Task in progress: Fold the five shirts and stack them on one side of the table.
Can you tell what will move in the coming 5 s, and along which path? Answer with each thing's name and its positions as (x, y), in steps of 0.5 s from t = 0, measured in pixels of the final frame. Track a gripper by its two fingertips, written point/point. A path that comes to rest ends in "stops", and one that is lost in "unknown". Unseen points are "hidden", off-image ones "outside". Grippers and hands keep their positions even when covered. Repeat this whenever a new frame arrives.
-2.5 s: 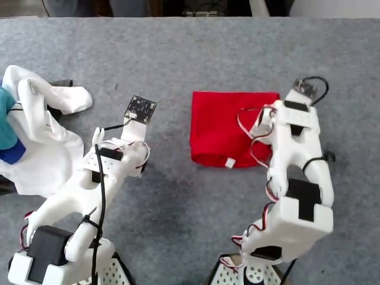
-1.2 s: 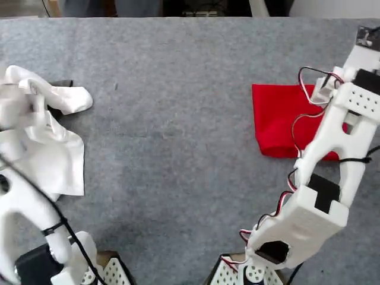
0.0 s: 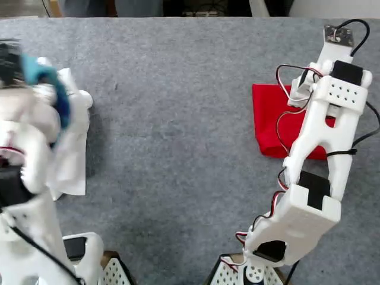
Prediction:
teal shirt: (27, 95) (134, 151) (147, 160) (147, 147) (147, 134) (163, 110) (168, 104) (138, 105) (124, 134) (134, 135) (138, 134)
blue printed shirt: (42, 110) (116, 145) (137, 163) (139, 159) (141, 154) (154, 140) (155, 143) (127, 155) (103, 180) (105, 178) (106, 177)
white shirt: (56, 132) (86, 132) stops
left gripper: (37, 98)/(31, 98) (193, 166)/(188, 162) (50, 98)/(27, 95) (41, 124)/(19, 120) (32, 150)/(11, 145) (27, 164)/(6, 159) (27, 154)/(5, 150) (15, 157)/(0, 157) outside outside outside
right gripper: (312, 104)/(306, 102) (309, 102)/(303, 100) (235, 104)/(217, 106) (213, 99)/(200, 102) (191, 95)/(183, 97) (191, 75)/(186, 78) (184, 63)/(179, 67) (147, 63)/(143, 68) (149, 101)/(142, 105) (186, 102)/(171, 108) (145, 146)/(130, 158)

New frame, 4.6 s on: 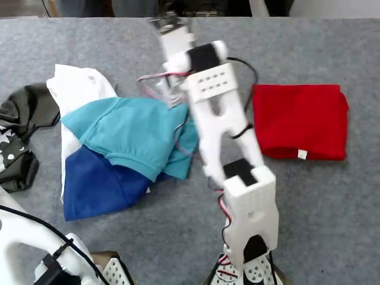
teal shirt: (137, 135) (138, 134) (138, 135) (138, 135) (138, 134) (136, 137) (139, 127) (147, 89) (197, 79) (258, 78) (275, 80)
blue printed shirt: (106, 177) (106, 177) (106, 177) (106, 177) (106, 177) (105, 177) (109, 166) (123, 155) (131, 153) (137, 152) (118, 141)
left gripper: outside outside outside outside outside outside outside (39, 144)/(12, 148) (74, 145)/(54, 148) (118, 148)/(107, 147) (122, 135)/(116, 134)
right gripper: (193, 102)/(177, 108) (134, 157)/(119, 171) (142, 151)/(129, 163) (137, 155)/(127, 164) (132, 158)/(125, 165) (134, 148)/(129, 153) (139, 104)/(135, 109) (163, 37)/(159, 41) (229, 15)/(223, 19) (303, 7)/(296, 9) (334, 4)/(327, 5)

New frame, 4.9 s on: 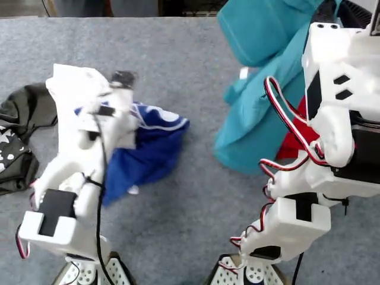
teal shirt: (273, 80) (280, 77) (279, 80) (278, 80) (278, 80) (273, 80) (163, 82) (147, 109) (185, 133) (193, 138) (193, 138)
blue printed shirt: (134, 147) (56, 116) (49, 123) (45, 125) (43, 121) (43, 122) (45, 125) (45, 125) (46, 126) (35, 127) (14, 109)
white shirt: (85, 132) (82, 131) (82, 131) (82, 131) (75, 106) (42, 87) (11, 81) (11, 80) (11, 80) (11, 80) (11, 77)
left gripper: (122, 135)/(116, 134) outside (9, 95)/(0, 110) (129, 118)/(98, 116) (67, 87)/(52, 87) (30, 68)/(24, 70) outside outside (80, 106)/(47, 110) (45, 111)/(32, 114) outside
right gripper: (334, 3)/(327, 5) (334, 6)/(327, 7) (328, 8)/(321, 9) (328, 8)/(321, 9) (328, 8)/(321, 9) (313, 8)/(306, 10) (170, 20)/(163, 26) (174, 29)/(168, 34) (240, 84)/(235, 85) (254, 98)/(248, 98) (254, 98)/(248, 98)

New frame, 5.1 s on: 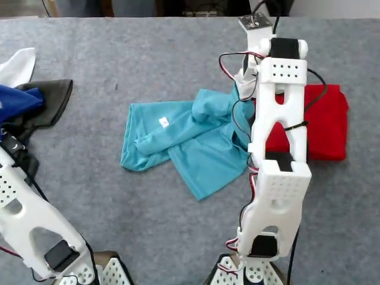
teal shirt: (193, 138) (122, 122) (50, 107) (115, 135) (154, 151) (156, 150) (156, 150) (156, 150) (156, 150) (155, 150) (151, 148)
left gripper: outside outside outside outside (33, 155)/(15, 152) (84, 162)/(58, 147) (105, 177)/(87, 156) (104, 172)/(89, 151) (102, 172)/(92, 160) (99, 167)/(93, 162) (89, 138)/(84, 136)
right gripper: (254, 98)/(248, 98) (162, 65)/(155, 69) (70, 33)/(62, 40) (171, 85)/(164, 88) (234, 115)/(228, 116) (237, 114)/(232, 115) (237, 114)/(232, 115) (237, 114)/(232, 115) (237, 114)/(232, 115) (239, 114)/(231, 115) (248, 108)/(233, 110)

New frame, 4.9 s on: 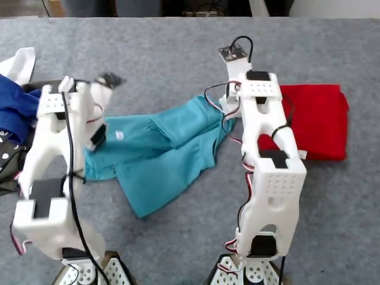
teal shirt: (154, 150) (140, 144) (131, 147) (140, 154) (159, 164) (173, 173) (170, 178) stops
left gripper: (95, 148)/(90, 145) (64, 98)/(59, 97) (52, 103)/(47, 103) (51, 116)/(46, 115) (57, 133)/(52, 131) (50, 157)/(45, 154) (47, 166)/(42, 163) (49, 167)/(45, 164) stops
right gripper: (243, 114)/(230, 116) (267, 83)/(245, 86) (197, 116)/(180, 121) (192, 141)/(181, 146) (231, 160)/(225, 163) (264, 178)/(259, 181) (265, 153)/(250, 164) (217, 135)/(201, 146) (199, 136)/(188, 144) (185, 144)/(172, 154) (202, 152)/(194, 157)

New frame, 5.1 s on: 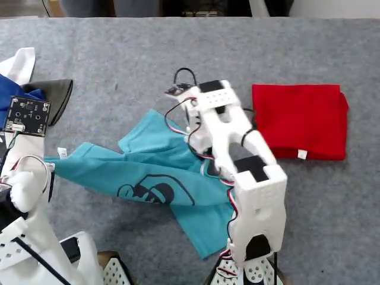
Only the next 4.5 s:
teal shirt: (170, 180) (171, 186) (171, 193) (171, 193) (171, 193) (171, 193) (171, 193) (171, 193) (167, 181) (160, 163)
left gripper: (52, 167)/(47, 164) (60, 170)/(55, 167) (68, 174)/(63, 170) (68, 174)/(63, 170) (68, 174)/(63, 170) (68, 174)/(63, 170) (68, 174)/(63, 170) (68, 174)/(63, 170) (56, 156)/(51, 153) (39, 129)/(33, 128)
right gripper: (207, 153)/(201, 157) (232, 169)/(226, 172) (258, 184)/(251, 188) (239, 168)/(229, 172) (219, 151)/(206, 157) (203, 138)/(189, 145) (201, 139)/(192, 143) (198, 140)/(192, 143) (197, 120)/(191, 123) (199, 89)/(193, 92)

